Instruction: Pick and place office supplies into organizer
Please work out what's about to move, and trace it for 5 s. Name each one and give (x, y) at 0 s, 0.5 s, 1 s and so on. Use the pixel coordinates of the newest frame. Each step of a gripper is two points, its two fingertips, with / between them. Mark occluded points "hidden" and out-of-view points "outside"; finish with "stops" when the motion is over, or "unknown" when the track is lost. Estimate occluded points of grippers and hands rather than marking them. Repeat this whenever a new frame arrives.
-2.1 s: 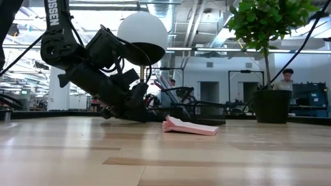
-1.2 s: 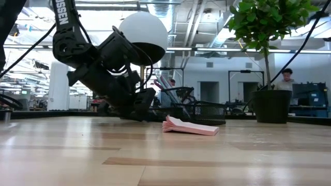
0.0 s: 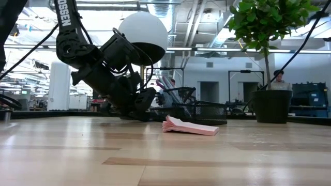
robot's left gripper: (147, 122)/(147, 122) (149, 122)/(149, 122) (152, 114)/(153, 115) (150, 115)/(157, 115) (147, 119)/(154, 120) (144, 125)/(151, 125) (144, 126)/(152, 126) (143, 119)/(150, 121) (141, 114)/(147, 119) (144, 107)/(151, 110) (138, 114)/(146, 117)

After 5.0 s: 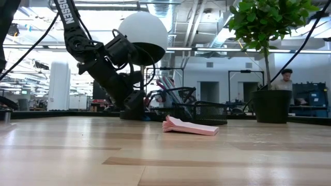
robot's left gripper: (138, 114)/(146, 117) (139, 115)/(147, 116) (141, 117)/(147, 119) (138, 116)/(147, 117) (129, 120)/(138, 122) (138, 115)/(148, 116) (138, 115)/(150, 112) (137, 115)/(149, 112) (134, 112)/(147, 111) (135, 112)/(149, 109) (141, 118)/(156, 117)

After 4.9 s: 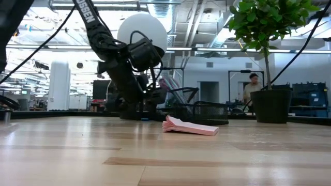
blue eraser: (145, 119) (144, 119) (140, 119) (147, 120) (158, 121) (159, 120) (159, 117) (160, 117) (159, 118) hidden hidden
robot's left gripper: (141, 119)/(155, 117) (131, 121)/(145, 122) (137, 122)/(139, 122) (150, 105)/(151, 105) (167, 97)/(168, 97) (161, 108)/(166, 110) (158, 114)/(160, 118) (157, 123)/(160, 125) (152, 122)/(163, 121) (149, 120)/(158, 121) (150, 120)/(156, 120)

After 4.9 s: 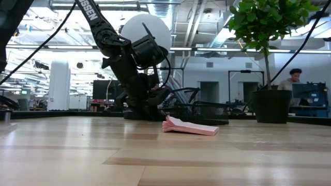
black mesh desk organizer: (193, 109) (193, 109) (193, 109) (193, 109) (196, 109) (201, 109) (206, 110) stops
robot's left gripper: (150, 120)/(156, 120) (153, 120)/(153, 120) (153, 119)/(153, 119) (148, 120)/(153, 121) (153, 117)/(161, 117) (148, 118)/(156, 118) (168, 126)/(170, 125) (174, 119)/(175, 119) (180, 87)/(181, 87) (185, 94)/(186, 94) (189, 96)/(194, 96)

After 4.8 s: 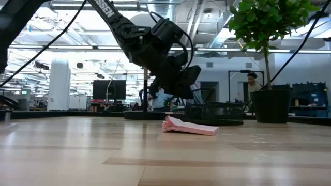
pink sticky note pad: (190, 127) (190, 127) (190, 127) (190, 127) (190, 127) (190, 127) (190, 127) (195, 126) (202, 126) (208, 125) (213, 124)
robot's left gripper: (190, 97)/(193, 96) (195, 92)/(201, 89) (159, 77)/(166, 76) (155, 92)/(163, 89) (157, 93)/(166, 88) (166, 109)/(175, 104) (160, 121)/(170, 116) (167, 118)/(178, 112) (170, 130)/(181, 126) (187, 120)/(188, 119) (199, 110)/(199, 110)

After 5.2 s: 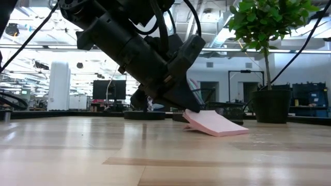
pink sticky note pad: (214, 124) (214, 125) (213, 126) (213, 126) (213, 126) (213, 127) (213, 127) (214, 127) (210, 129) (203, 131) (198, 133)
robot's left gripper: (199, 109)/(199, 109) (199, 110)/(199, 110) (197, 112)/(197, 112) (197, 113)/(197, 113) (197, 113)/(197, 113) (197, 113)/(197, 113) (198, 113)/(198, 113) (198, 113)/(198, 113) (205, 105)/(205, 105) (203, 108)/(203, 108) (198, 108)/(198, 108)
robot's right gripper: outside outside outside outside (253, 78)/(259, 87) (225, 84)/(229, 94) (221, 101)/(227, 107) (219, 105)/(223, 113) (219, 129)/(223, 133) (200, 121)/(202, 125) (197, 138)/(197, 139)

